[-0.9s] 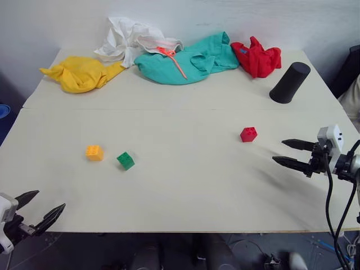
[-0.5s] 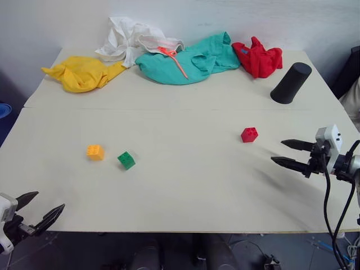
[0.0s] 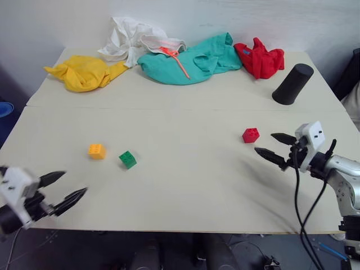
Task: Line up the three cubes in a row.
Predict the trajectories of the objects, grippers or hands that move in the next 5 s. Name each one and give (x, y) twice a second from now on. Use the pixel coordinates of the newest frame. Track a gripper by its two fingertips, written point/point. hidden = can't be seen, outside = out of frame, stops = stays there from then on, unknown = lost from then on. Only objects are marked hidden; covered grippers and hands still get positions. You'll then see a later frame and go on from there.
red cube: (251, 136) (248, 135) (245, 135) (234, 146) (216, 185) (212, 186) stops
green cube: (128, 160) (127, 160) (126, 161) (125, 161) (125, 161) (125, 161) (129, 160) (127, 161) (126, 161) (126, 160) (140, 174)
left gripper: (66, 172)/(88, 188) (106, 160)/(120, 184) (146, 149)/(152, 180) (156, 154)/(159, 187) (158, 174)/(155, 208) (153, 171)/(152, 204) (91, 185)/(107, 208) (98, 165)/(117, 184) (114, 153)/(129, 169) (124, 154)/(135, 165) (148, 168)/(151, 180)
right gripper: (271, 134)/(254, 148) (260, 133)/(246, 142) (249, 131)/(237, 136) (232, 142)/(223, 149) (206, 179)/(209, 195) (202, 176)/(205, 200) (207, 150)/(210, 179) (203, 144)/(210, 176) (201, 144)/(207, 178) (201, 142)/(205, 176) (209, 147)/(212, 180)

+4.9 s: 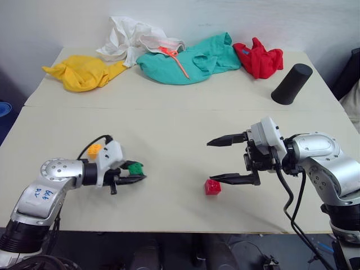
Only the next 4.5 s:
green cube: (136, 170) (159, 187) stops
yellow cube: (96, 151) (99, 150) (99, 150) (99, 150) (99, 150) (100, 152) (106, 161) (111, 170) (112, 180) (117, 184)
left gripper: (143, 165)/(147, 177) (166, 182)/(166, 195) (165, 178)/(164, 201) (138, 166)/(144, 181) (111, 154)/(125, 161) (99, 149)/(117, 152) (111, 157)/(122, 165) (124, 166)/(127, 177) (126, 175)/(124, 192) (131, 177)/(125, 199)
right gripper: (206, 145)/(209, 178) (220, 159)/(223, 191) (219, 156)/(222, 188) (212, 153)/(215, 185) (205, 150)/(208, 182) (202, 150)/(205, 182) (208, 151)/(212, 184) (213, 153)/(218, 186) (224, 156)/(229, 189) (233, 158)/(237, 190)

